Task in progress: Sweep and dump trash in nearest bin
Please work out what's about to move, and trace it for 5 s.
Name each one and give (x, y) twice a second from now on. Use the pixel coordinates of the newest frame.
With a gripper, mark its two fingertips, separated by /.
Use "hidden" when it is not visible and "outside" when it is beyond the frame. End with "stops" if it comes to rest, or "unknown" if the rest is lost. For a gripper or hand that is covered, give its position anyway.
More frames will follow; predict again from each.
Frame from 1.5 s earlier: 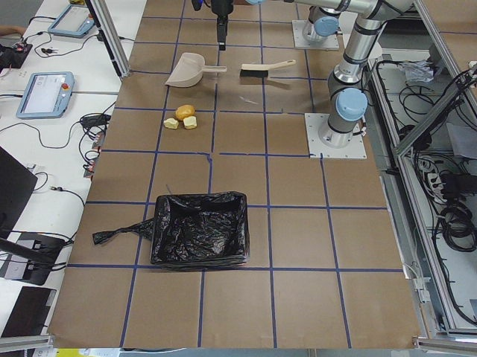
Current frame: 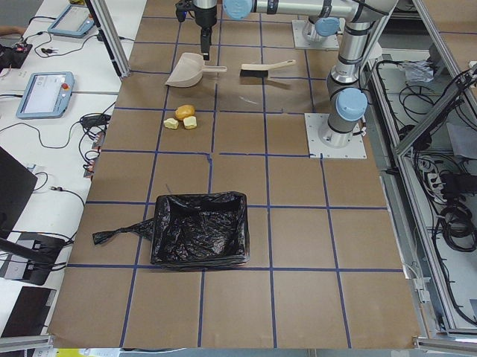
robot's left gripper: (207, 61)/(209, 47) (208, 63)/(211, 49) (207, 68)/(209, 55) (208, 71)/(211, 57) (213, 69)/(218, 57) (215, 76)/(220, 64) (215, 76)/(221, 63) (214, 76)/(220, 64) (216, 75)/(219, 67) stops
robot's right gripper: outside outside outside outside (241, 5)/outside (247, 17)/(249, 8) (254, 35)/(257, 26) (263, 47)/(266, 37) (265, 60)/(268, 50) (271, 68)/(271, 57) (274, 70)/(274, 59)

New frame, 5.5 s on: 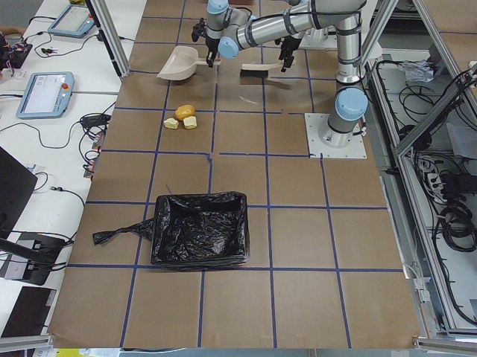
beige dustpan: (183, 63) (174, 63) (175, 74) (179, 93) (183, 112) (186, 128) (187, 135) (187, 142) (186, 142) stops
hand brush with black bristles: (263, 69) (263, 69) (263, 69) (259, 67) (254, 64) (242, 64) (216, 73) (190, 81) (185, 86) (182, 92) (184, 99)
robot's left gripper: (211, 68)/(213, 63) (202, 65)/(204, 60) (203, 78)/(207, 72) (206, 100)/(211, 95) (209, 125)/(216, 120) (206, 147)/(214, 143) (202, 156)/(209, 154) (193, 164)/(201, 162) (185, 164)/(193, 162) stops
robot's right gripper: (281, 73)/(279, 62) (283, 72)/(281, 61) (283, 72)/(281, 62) (281, 71)/(280, 66) (276, 67)/(275, 64) (260, 61)/(260, 58) (230, 73)/(230, 70) (208, 81)/(208, 78) (196, 83)/(197, 80) (195, 88)/(196, 85) (203, 96)/(203, 93)

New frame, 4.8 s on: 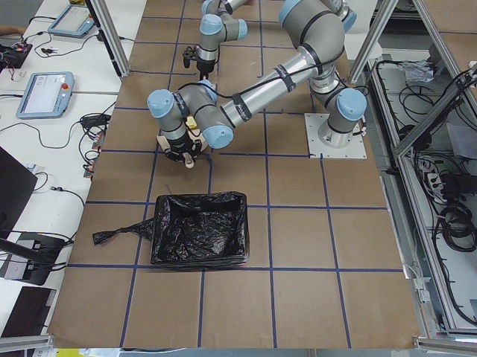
hand brush with black bristles: (181, 95) (190, 104) (198, 113) (195, 109) (190, 102) (185, 94) (182, 100) (187, 109) (201, 117) (212, 121) (212, 121)
robot's right gripper: (200, 93)/(200, 90) (208, 102)/(208, 99) (218, 112)/(218, 108) (226, 121)/(226, 118) (230, 99)/(229, 95) (205, 89)/(204, 85) (196, 100)/(195, 96) (203, 110)/(203, 106) (218, 120)/(218, 117) (231, 127)/(231, 124) (227, 127)/(227, 123)

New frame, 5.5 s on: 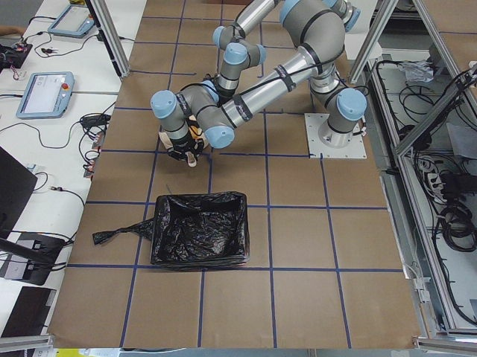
beige dustpan: (183, 139) (183, 138) (183, 137) (181, 137) (178, 136) (176, 145) (174, 154) (182, 172) (203, 201) (224, 230) (225, 237)
hand brush with black bristles: (200, 118) (196, 111) (191, 104) (185, 92) (177, 75) (198, 63) (222, 51) (239, 49) (245, 59) (251, 69) (259, 68)
orange potato-shaped lump: (191, 131) (190, 131) (189, 132) hidden hidden hidden hidden (182, 166) (203, 193) (224, 220) (216, 213)
pale yellow chunk: hidden hidden hidden hidden hidden hidden hidden (199, 170) (221, 196) (243, 222) (241, 225)
pale yellow chunk: hidden hidden hidden hidden hidden hidden hidden (164, 169) (184, 198) (205, 227) (207, 234)
robot's left gripper: (189, 162)/(197, 160) (189, 162)/(197, 160) (189, 160)/(196, 157) (190, 158)/(197, 156) (190, 158)/(197, 155) (188, 157)/(195, 153) (197, 170)/(203, 164) (225, 199)/(230, 192) (269, 231)/(273, 222) (273, 248)/(277, 239) (265, 253)/(271, 244)
robot's right gripper: (216, 122)/(216, 119) (214, 123)/(214, 119) (209, 117)/(210, 113) (200, 97)/(200, 93) (196, 79)/(196, 75) (213, 57)/(213, 53) (242, 46)/(242, 42) (266, 46)/(265, 42) (266, 63)/(266, 59) (270, 69)/(269, 65) (278, 66)/(277, 62)

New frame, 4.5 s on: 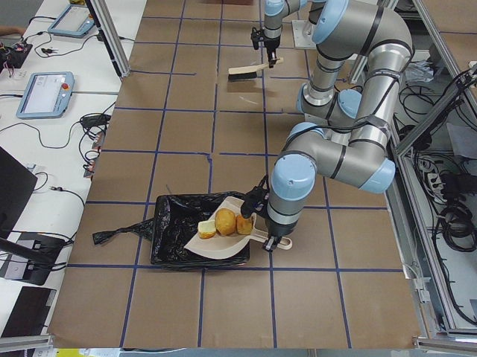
beige dustpan: (226, 232) (224, 237) (226, 244) (229, 251) (226, 240) (223, 229) (207, 208) (187, 183) (167, 158) (160, 144) (157, 134)
hand brush with black bristles: (251, 70) (260, 68) (265, 68) (270, 69) stops
orange potato-shaped lump: (225, 222) (215, 212) (205, 215) (195, 219) stops
pale yellow chunk: (244, 224) (240, 225) (233, 222) (225, 219) stops
pale yellow chunk: (206, 229) (207, 234) (204, 237) (201, 240) (197, 240) (193, 240) stops
robot's left gripper: (272, 248)/(276, 239) (265, 253)/(271, 245) (265, 261)/(271, 252) (263, 259)/(271, 251) (262, 247)/(270, 239) (259, 227)/(268, 221) (244, 208)/(253, 203) (214, 182)/(223, 178) (194, 165)/(202, 162) (188, 155)/(195, 151) (184, 143)/(191, 138)
robot's right gripper: (270, 69)/(269, 65) (279, 66)/(278, 62) (286, 67)/(286, 63) (289, 68)/(288, 64) (289, 68)/(288, 64) (288, 67)/(287, 64) (289, 68)/(288, 64) (288, 68)/(288, 64) (288, 68)/(287, 64) (288, 69)/(286, 62) (280, 61)/(278, 48)

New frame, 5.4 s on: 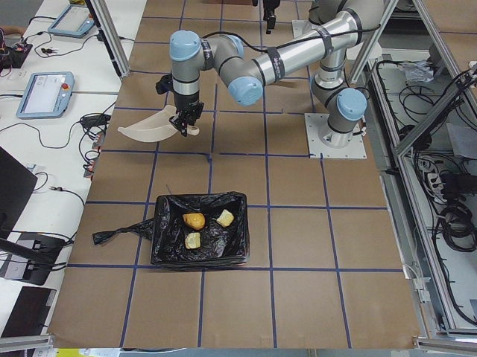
beige dustpan: (154, 126) (163, 113) (172, 100) (178, 88) (182, 78) (186, 68) (191, 67) (194, 66) stops
robot's left gripper: (185, 136)/(191, 131) (192, 118)/(197, 113) (203, 102)/(206, 97) (212, 86)/(215, 81) (213, 75)/(216, 71) (214, 72)/(217, 67) (218, 70)/(219, 65) (221, 69)/(222, 64) (214, 71)/(218, 60) (213, 79)/(215, 65) (224, 72)/(227, 57)
robot's right gripper: (267, 36)/(265, 23) (254, 7)/outside outside outside outside outside stops

